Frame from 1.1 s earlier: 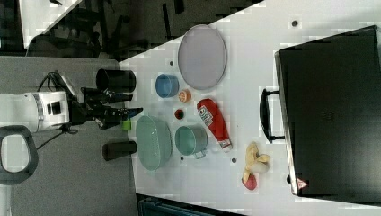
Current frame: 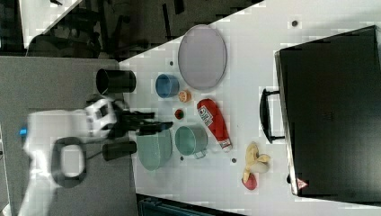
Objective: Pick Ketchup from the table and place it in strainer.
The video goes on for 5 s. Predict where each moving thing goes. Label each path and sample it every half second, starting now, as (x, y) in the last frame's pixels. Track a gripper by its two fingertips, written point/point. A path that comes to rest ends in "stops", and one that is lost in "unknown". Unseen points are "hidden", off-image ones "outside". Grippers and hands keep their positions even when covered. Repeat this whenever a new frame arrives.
red ketchup bottle: (214, 124) (214, 124) (213, 123) (211, 121) (209, 119) (187, 121) (163, 123) (141, 128) (129, 139) (138, 140) (148, 141)
black robot gripper: (155, 115)/(173, 124) (181, 117)/(194, 121) (202, 118)/(211, 120) (206, 119)/(215, 121) (210, 121)/(218, 123) (190, 124)/(199, 125) (165, 127)/(174, 128) (144, 133)/(153, 133) (133, 146)/(139, 144) (137, 146)/(143, 144) (141, 147)/(147, 144)

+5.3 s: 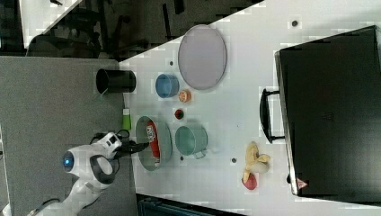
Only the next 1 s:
black robot gripper: (143, 147)/(149, 144) (136, 128)/(148, 136) (130, 110)/(146, 129)

